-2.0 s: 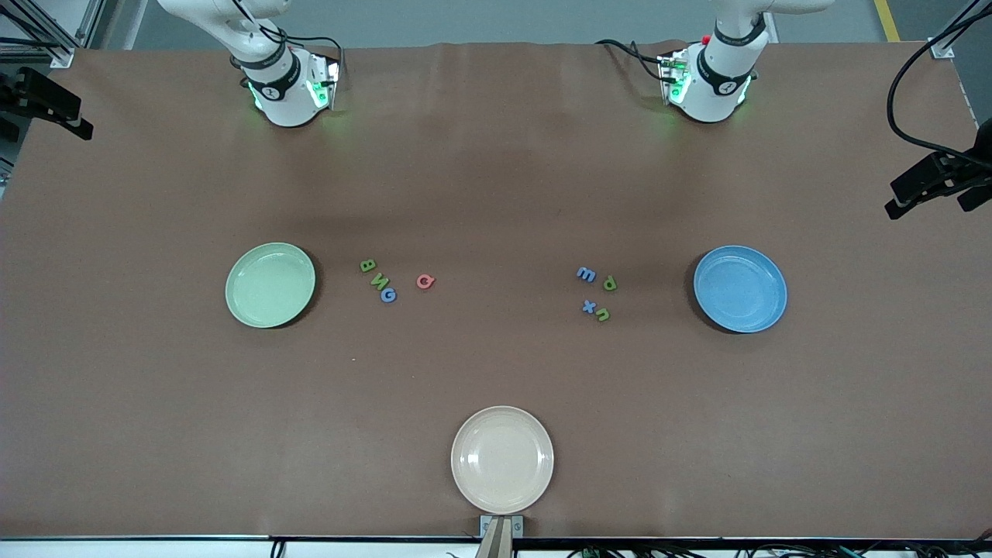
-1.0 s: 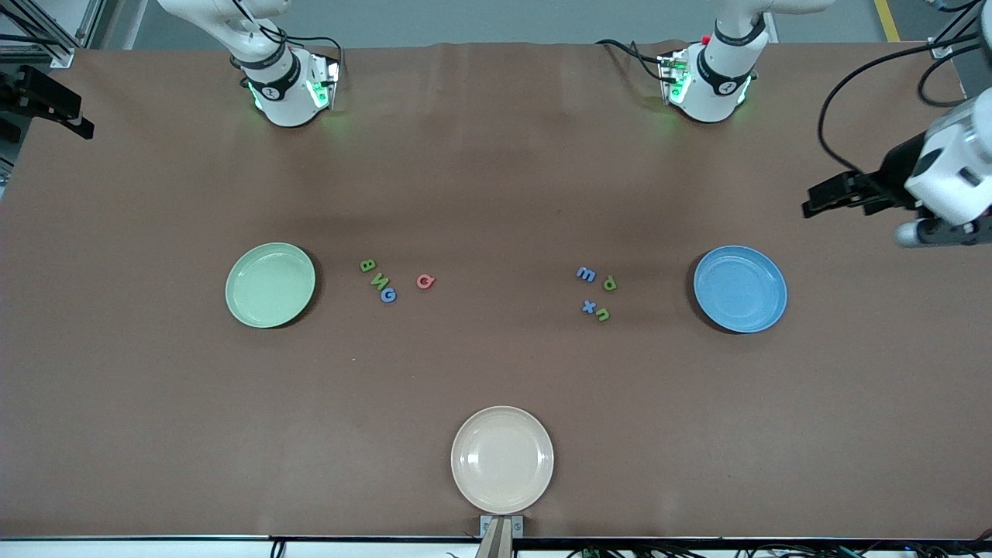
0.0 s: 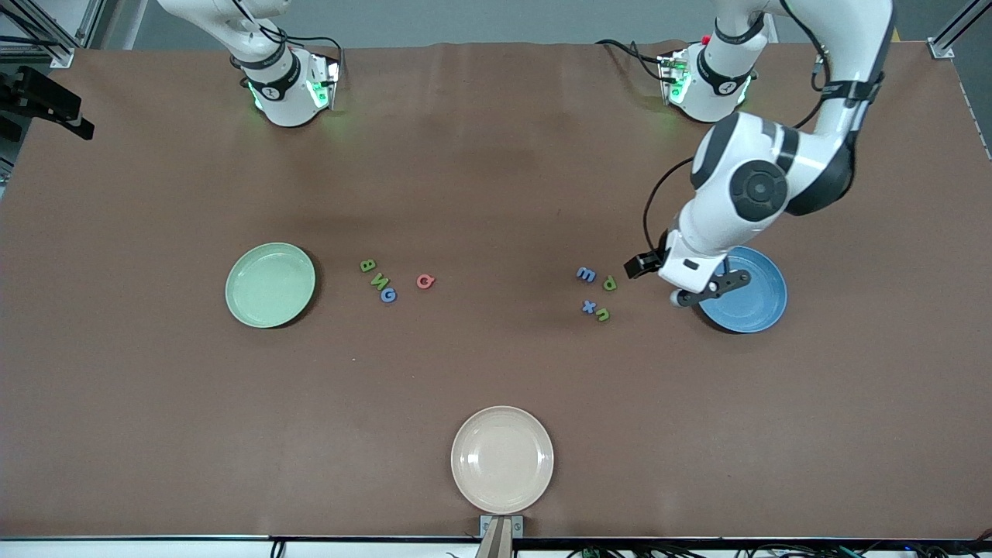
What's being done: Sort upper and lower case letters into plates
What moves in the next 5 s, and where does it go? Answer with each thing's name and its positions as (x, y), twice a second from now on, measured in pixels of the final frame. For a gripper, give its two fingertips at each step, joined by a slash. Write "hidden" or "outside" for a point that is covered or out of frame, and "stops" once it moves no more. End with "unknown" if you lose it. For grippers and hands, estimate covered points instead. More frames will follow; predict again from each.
green letter B: (367, 265) (367, 265) (367, 265) (367, 265) (367, 265) (367, 265) (367, 265) (367, 265) (364, 266) (345, 269) (316, 272)
robot's left gripper: (634, 274)/(676, 260) (605, 287)/(642, 273) (598, 295)/(633, 281) (597, 291)/(626, 280) (598, 290)/(618, 283) (601, 288)/(612, 285) (633, 281)/(644, 278) (718, 273)/(731, 272) (740, 278)/(752, 278) (740, 281)/(752, 281) (729, 287)/(763, 290)
robot's right gripper: (23, 136)/(91, 134) (56, 185)/(118, 184) (129, 243)/(183, 245) (263, 274)/(308, 275) (324, 272)/(366, 270) (342, 264)/(380, 261) (355, 265)/(392, 260) (358, 265)/(388, 261) (366, 266)/(381, 264) (333, 267)/(349, 266) (256, 275)/(271, 272)

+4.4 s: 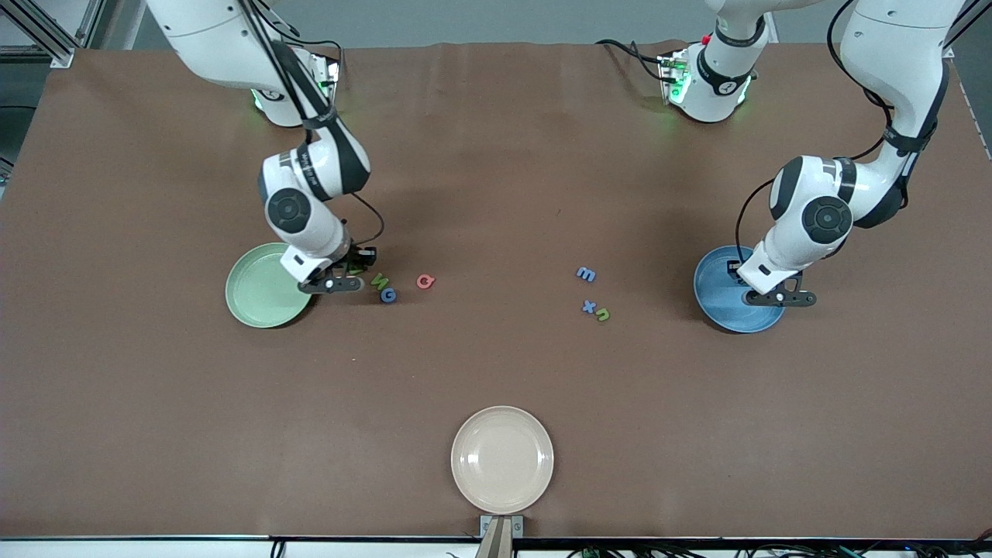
green letter B: (353, 268) (324, 271) (295, 273) (267, 276) stops
robot's left gripper: (741, 281)/(753, 281) (735, 285)/(761, 286) (682, 288)/(724, 286) (607, 277)/(643, 262) (580, 280)/(605, 254) (577, 280)/(598, 251) (577, 283)/(594, 259) (580, 280)/(587, 269) (588, 285)/(594, 276) (655, 291)/(665, 283) (716, 289)/(728, 285)
robot's right gripper: (350, 267)/(365, 266) (270, 274)/(285, 271) (255, 277)/(270, 273) (250, 276)/(278, 270) (304, 266)/(344, 265) (356, 266)/(395, 268) (368, 275)/(406, 276) (365, 279)/(402, 279) (362, 280)/(397, 279) (367, 283)/(389, 283) (360, 288)/(377, 288)

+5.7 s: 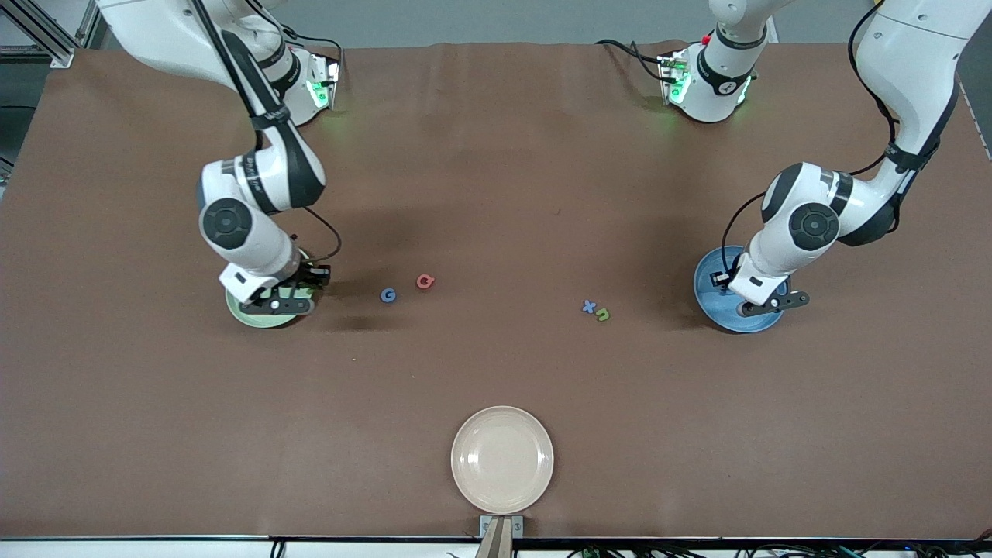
robot's left gripper: (723, 288)/(734, 285) (717, 290)/(740, 285) (690, 295)/(732, 290) (626, 300)/(663, 283) (596, 311)/(629, 291) (591, 321)/(624, 301) (591, 323)/(620, 305) (590, 323)/(612, 310) (594, 321)/(609, 312) (605, 324)/(614, 318) (662, 313)/(674, 307)
robot's right gripper: (299, 286)/(319, 285) (275, 273)/(295, 273) (276, 274)/(295, 274) (273, 276)/(308, 277) (330, 274)/(368, 281) (368, 279)/(405, 288) (375, 286)/(406, 294) (379, 292)/(401, 298) (377, 298)/(391, 302) (313, 307)/(328, 309) (247, 309)/(262, 308)

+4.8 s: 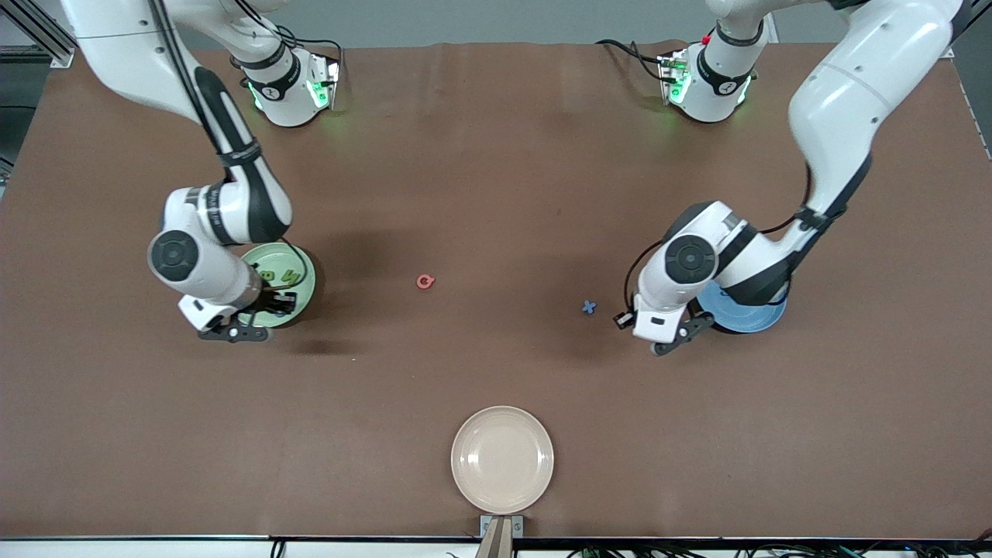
red letter Q: (425, 281) (425, 281) (425, 281) (425, 281) (425, 281) (425, 281) (424, 281) (421, 283) (418, 285) (407, 290) (348, 300)
robot's left gripper: (632, 321)/(642, 314) (709, 307)/(721, 303) (739, 309)/(752, 307) (743, 314)/(755, 314) (742, 313)/(754, 313) (727, 314)/(762, 313) (656, 303)/(699, 302) (592, 299)/(633, 292) (573, 305)/(612, 296) (571, 309)/(605, 300) (575, 308)/(600, 302)
robot's right gripper: (271, 310)/(286, 310) (246, 308)/(261, 307) (246, 305)/(265, 304) (251, 299)/(291, 302) (354, 274)/(391, 287) (409, 265)/(441, 280) (417, 270)/(437, 279) (420, 273)/(436, 280) (425, 279)/(428, 280) (414, 282)/(417, 284) (358, 291)/(362, 292)

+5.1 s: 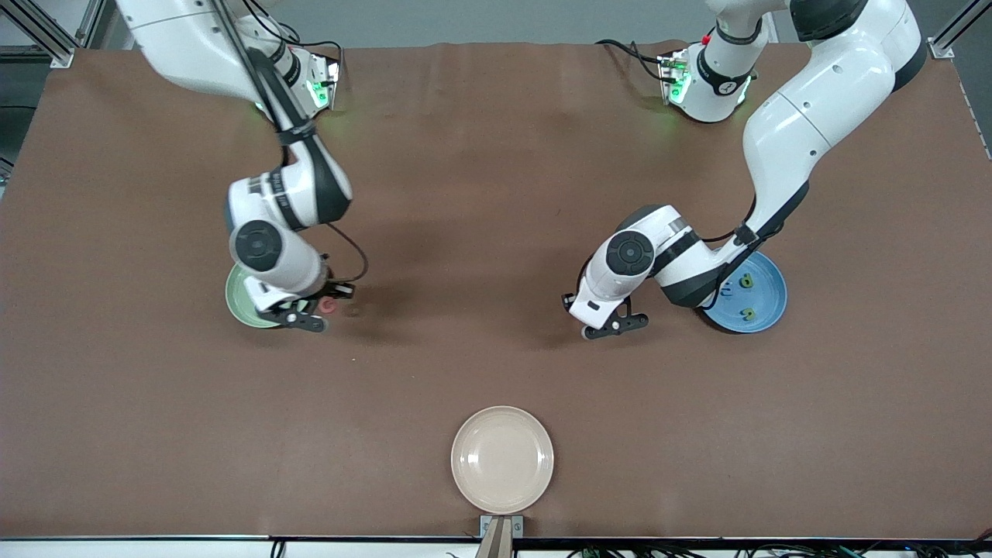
red letter Q: (327, 304) (280, 304) stops
robot's left gripper: (576, 308)/(599, 302) (579, 309)/(595, 305) (581, 309)/(594, 305) (611, 311)/(626, 307) (695, 285)/(710, 284) (738, 272)/(753, 273) (736, 270)/(751, 270) (734, 269)/(750, 270) (725, 269)/(758, 271) (731, 283)/(774, 283) (731, 285)/(774, 285)
robot's right gripper: (333, 293)/(336, 294) (279, 294)/(282, 294) (272, 291)/(283, 291) (245, 290)/(285, 290) (152, 289)/(201, 287) (95, 267)/(153, 264) (51, 260)/(113, 261) (54, 260)/(115, 261) (60, 250)/(120, 251) (62, 246)/(122, 246) (56, 204)/(116, 203)

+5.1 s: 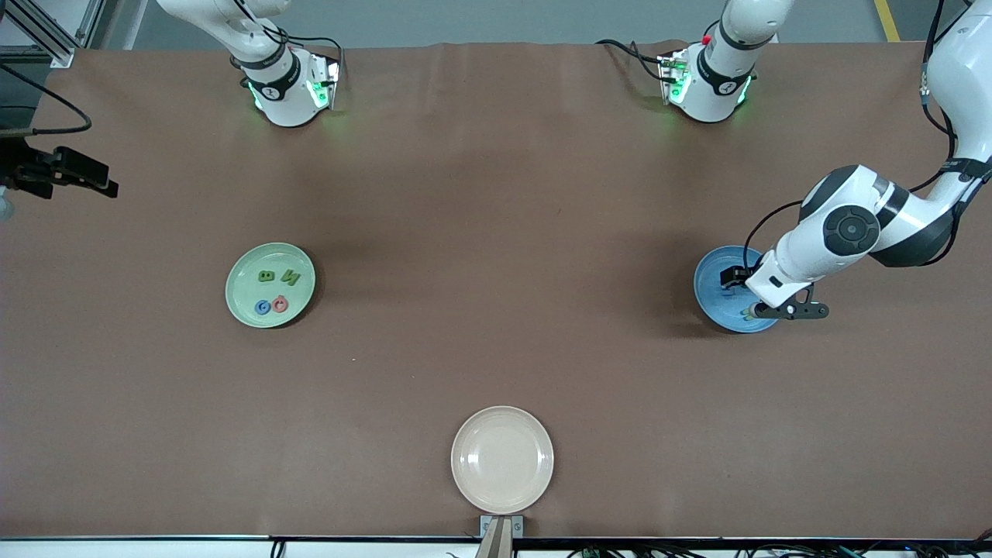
robot's left gripper: (730, 285)/(773, 286) (729, 281)/(772, 283) (757, 274)/(800, 278) (801, 259)/(849, 261) (813, 259)/(862, 260) (827, 255)/(879, 255) (827, 255)/(880, 255) (846, 249)/(903, 250) (868, 211)/(929, 213) (885, 209)/(947, 205) (887, 221)/(949, 216)
robot's right gripper: (54, 193)/(115, 192) (55, 176)/(116, 173) (49, 158)/(112, 155) (31, 142)/(97, 139) (17, 131)/(86, 127) (19, 140)/(87, 136) (33, 143)/(98, 142) stops

